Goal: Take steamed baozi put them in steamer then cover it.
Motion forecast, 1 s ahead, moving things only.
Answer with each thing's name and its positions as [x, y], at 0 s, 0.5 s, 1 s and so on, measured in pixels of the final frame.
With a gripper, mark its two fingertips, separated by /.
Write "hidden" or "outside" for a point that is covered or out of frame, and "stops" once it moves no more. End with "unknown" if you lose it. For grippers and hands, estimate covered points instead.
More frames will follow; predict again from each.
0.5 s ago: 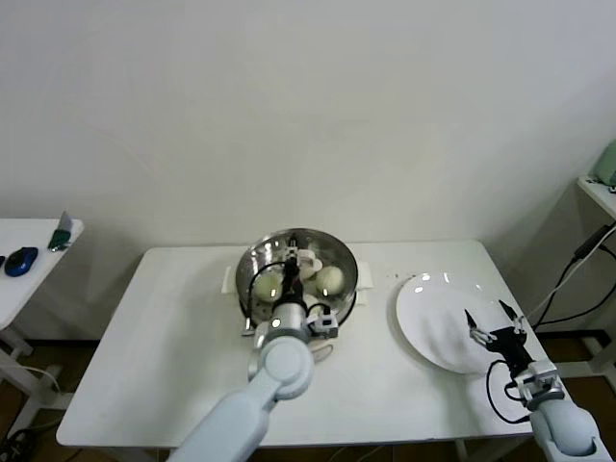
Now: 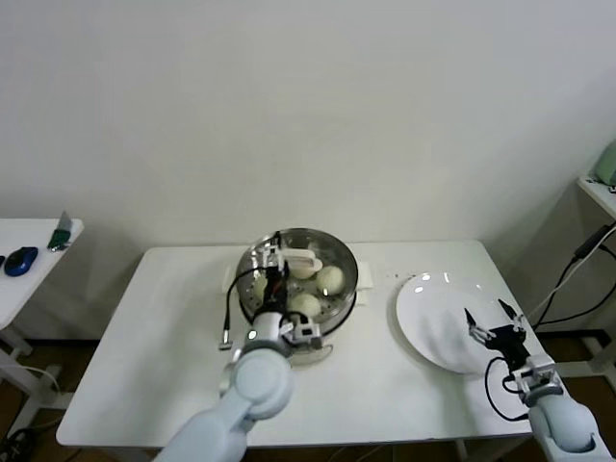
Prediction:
robot's left gripper: [279, 232]/[287, 261] [233, 233]/[255, 261] [151, 281]/[192, 295]
robot's right gripper: [501, 299]/[466, 307] [496, 294]/[461, 302] [478, 289]/[443, 298]

